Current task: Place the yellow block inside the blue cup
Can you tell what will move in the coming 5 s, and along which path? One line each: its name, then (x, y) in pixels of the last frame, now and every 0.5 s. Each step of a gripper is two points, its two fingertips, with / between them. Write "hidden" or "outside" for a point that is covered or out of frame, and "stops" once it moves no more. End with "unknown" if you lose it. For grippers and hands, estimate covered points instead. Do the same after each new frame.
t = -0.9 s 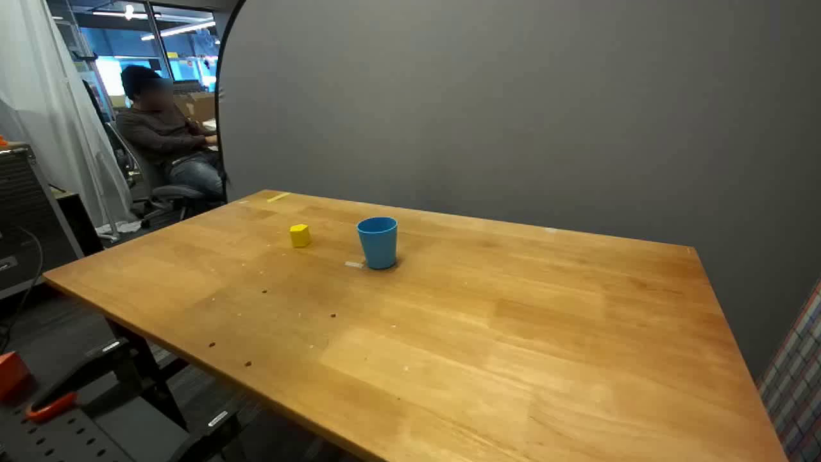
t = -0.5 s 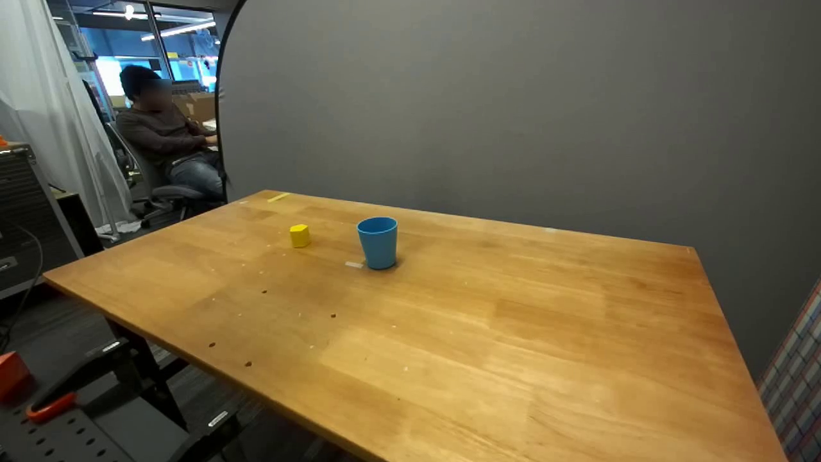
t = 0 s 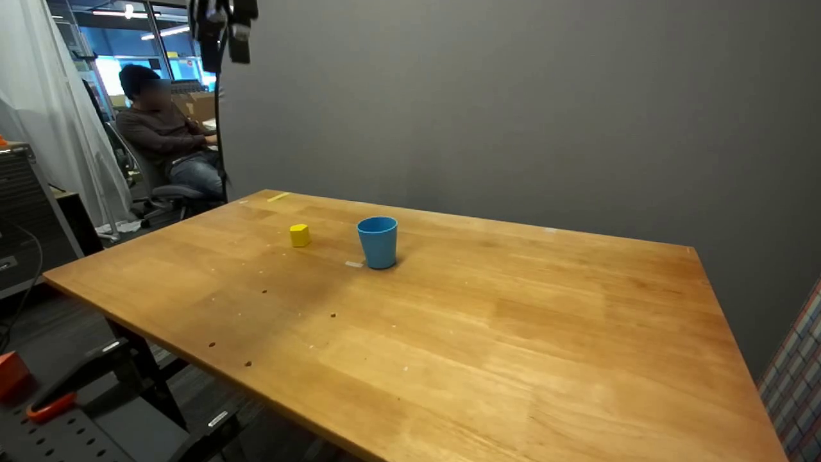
yellow block: (300, 236) (300, 236) (300, 236) (300, 236) (300, 236) (319, 212) (364, 151) (368, 179) (371, 199) (374, 213) hidden
gripper: (241, 61)/(215, 72) (269, 168)/(246, 162) (286, 208)/(263, 201) (306, 223)/(283, 217) (310, 244)/(291, 239) (323, 222)/(314, 219) (366, 162)/(360, 159) (372, 187)/(368, 183) (366, 223)/(363, 218) (374, 224)/(369, 219) (381, 183)/(372, 173)

